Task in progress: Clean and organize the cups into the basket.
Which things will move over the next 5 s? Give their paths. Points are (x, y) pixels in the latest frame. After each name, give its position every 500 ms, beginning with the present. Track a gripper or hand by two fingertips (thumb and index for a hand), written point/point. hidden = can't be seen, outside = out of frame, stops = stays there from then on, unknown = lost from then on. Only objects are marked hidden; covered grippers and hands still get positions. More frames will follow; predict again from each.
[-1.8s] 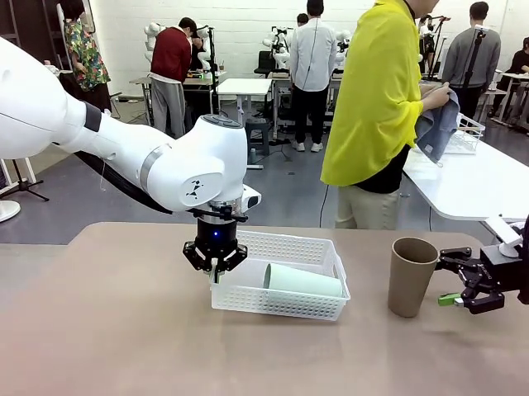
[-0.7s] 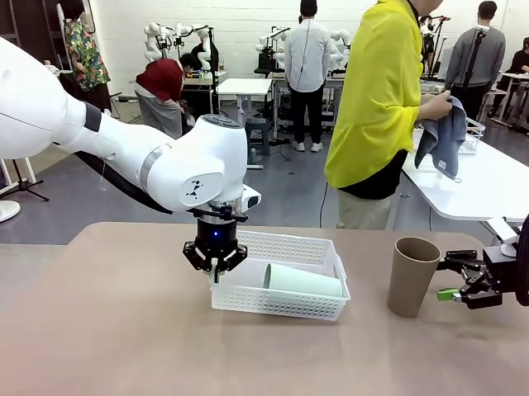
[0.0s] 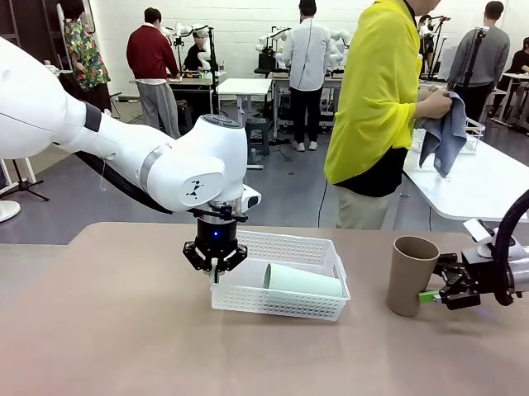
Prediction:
brown cup: (411, 276) (405, 272) (404, 267) (414, 217) (419, 190) (390, 193) (336, 203) (310, 223) (298, 229) (298, 227) (294, 237)
blue-grey cloth: (443, 132) (450, 105) (449, 101) (447, 102) (446, 103) (448, 106) (446, 109) (445, 118) (436, 116) (441, 117) (438, 122)
hand on the left: (446, 88)/(452, 100) (441, 68)/(459, 78) (441, 79)/(453, 86) (443, 81)/(454, 89) (442, 83)/(452, 91) (442, 87)/(451, 94) (443, 90)/(452, 97) outside outside outside outside
robot's right gripper: (411, 272)/(419, 297) (394, 274)/(399, 289) (393, 268)/(401, 289) (403, 223)/(409, 243) (409, 194)/(414, 215) (400, 198)/(406, 220) (335, 208)/(339, 226) (317, 226)/(323, 241) (304, 228)/(311, 243) (304, 226)/(310, 241) (299, 234)/(304, 250)

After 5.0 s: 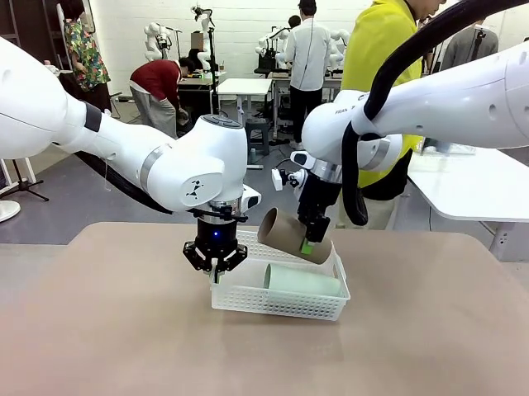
brown cup: (294, 237) (296, 248) (298, 259) stops
brown cup: hidden hidden hidden hidden hidden hidden hidden (449, 123) (460, 212) (439, 238) (419, 264)
blue-grey cloth: (438, 122) hidden hidden hidden (443, 130) (446, 131) (450, 132) (452, 132) (451, 134) (451, 126) (451, 119)
hand on the left: outside outside outside outside (443, 93)/(449, 101) (443, 94)/(453, 103) (442, 95)/(457, 106) (444, 112)/(459, 126) (450, 196)/(459, 214) (463, 179)/(469, 193) (475, 163)/(480, 172)
hand on the right: outside outside outside outside outside outside outside outside (460, 93)/(469, 107) (459, 92)/(464, 104) (458, 90)/(459, 101)
robot's right gripper: (299, 234)/(304, 250) (303, 244)/(307, 260) (301, 242)/(306, 261) (307, 216)/(314, 235) (414, 222)/(440, 249) (486, 242)/(512, 276) (512, 245)/outside (507, 244)/outside stops

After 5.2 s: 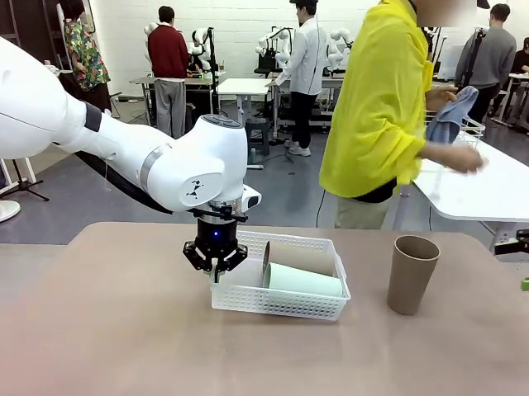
brown cup: (411, 275) (411, 275) (411, 275) (411, 275) (408, 273) (405, 272) (406, 274) (416, 231) (432, 194) (415, 181) (376, 181)
blue-grey cloth: (450, 116) (422, 118) (410, 121) (421, 124) (438, 133) (452, 132) (456, 128) (459, 143) hidden hidden (478, 180)
hand on the left: (479, 156)/(484, 164) (433, 119)/(438, 126) (418, 105)/(423, 111) (434, 101)/(441, 105) (461, 93)/(469, 95) (489, 78)/(496, 79) (497, 76)/(504, 79) (515, 99)/(522, 105) (506, 133)/(513, 137) (492, 157)/(500, 163) (481, 175)/(488, 183)
hand on the right: (457, 89)/(457, 100) (428, 92)/(432, 98) (420, 93)/(427, 96) (431, 93)/(439, 96) (445, 94)/(452, 97) (453, 92)/(459, 94) (456, 83)/(462, 86) (468, 97)/(474, 101) outside outside outside
robot's right gripper: (498, 251)/(524, 284) (459, 267)/(479, 294) (437, 269)/(453, 292) (421, 273)/(435, 294) (404, 275)/(418, 295) (391, 277)/(403, 294) (393, 288)/(398, 294) (397, 254)/(411, 271) (420, 192)/(433, 205) (420, 193)/(433, 206) (377, 198)/(384, 212)

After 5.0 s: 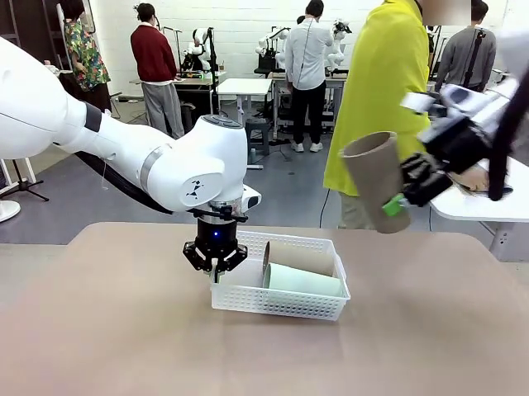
brown cup: (376, 181) (339, 206) (322, 227) (311, 240) (308, 241) (308, 243) (305, 246) (303, 250) stops
hand on the left: (481, 175)/(488, 183) (480, 169)/(486, 174) (485, 161)/(492, 163) (496, 172)/(505, 177) (442, 176)/(445, 183) (406, 189)/(402, 198) (398, 201)/(393, 211) (395, 207)/(390, 216) (397, 210)/(391, 219) outside (402, 222)/(394, 225)
robot's right gripper: (377, 198)/(384, 212) (351, 221)/(351, 229) (335, 235)/(336, 244) (321, 245)/(325, 257) (321, 245)/(325, 257) (320, 246)/(324, 258) (315, 246)/(318, 259) (315, 248)/(318, 262) (314, 248)/(317, 263) (324, 233)/(327, 249) (383, 249)/(389, 272)

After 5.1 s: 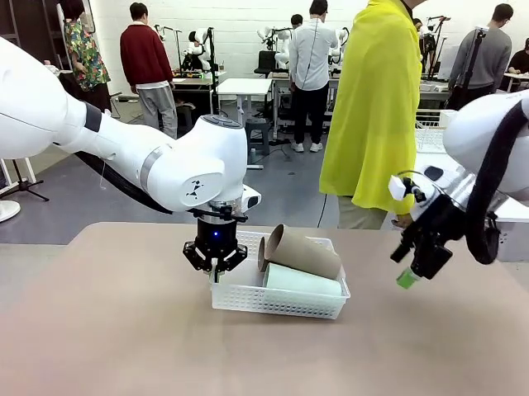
white plastic basket: (279, 276) (279, 276) (279, 276) (279, 276) (279, 276) (279, 276) (279, 276) (277, 276) (231, 284) (170, 290) (114, 282)
mint green cup: (303, 286) (303, 286) (303, 286) (303, 286) (303, 286) (303, 286) (303, 286) (300, 287) (249, 297) (188, 303) (138, 296)
brown cup: (303, 252) (303, 252) (303, 252) (303, 252) (303, 252) (303, 252) (303, 252) (301, 253) (259, 263) (202, 268) (149, 259)
robot's left gripper: (215, 282)/(213, 282) (215, 282)/(213, 282) (215, 282)/(213, 282) (215, 282)/(213, 282) (215, 282)/(213, 282) (215, 282)/(213, 282) (215, 282)/(213, 282) (215, 282)/(213, 282) (174, 278)/(172, 278) (103, 292)/(101, 292) (44, 296)/(41, 296)
robot's right gripper: (392, 257)/(398, 281) (389, 254)/(395, 278) (411, 249)/(427, 260) (504, 243)/outside outside outside stops

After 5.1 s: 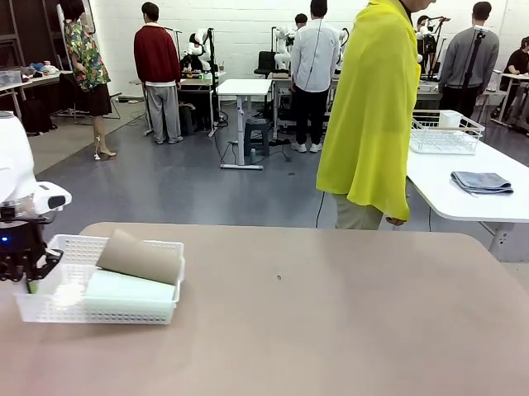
robot's left gripper: (33, 293)/(30, 293) (28, 291)/(26, 291) (61, 290)/(17, 289) (59, 289)/(17, 288) (81, 269)/(35, 270) (89, 262)/(41, 265) (89, 262)/(42, 266) (12, 229)/outside outside outside outside

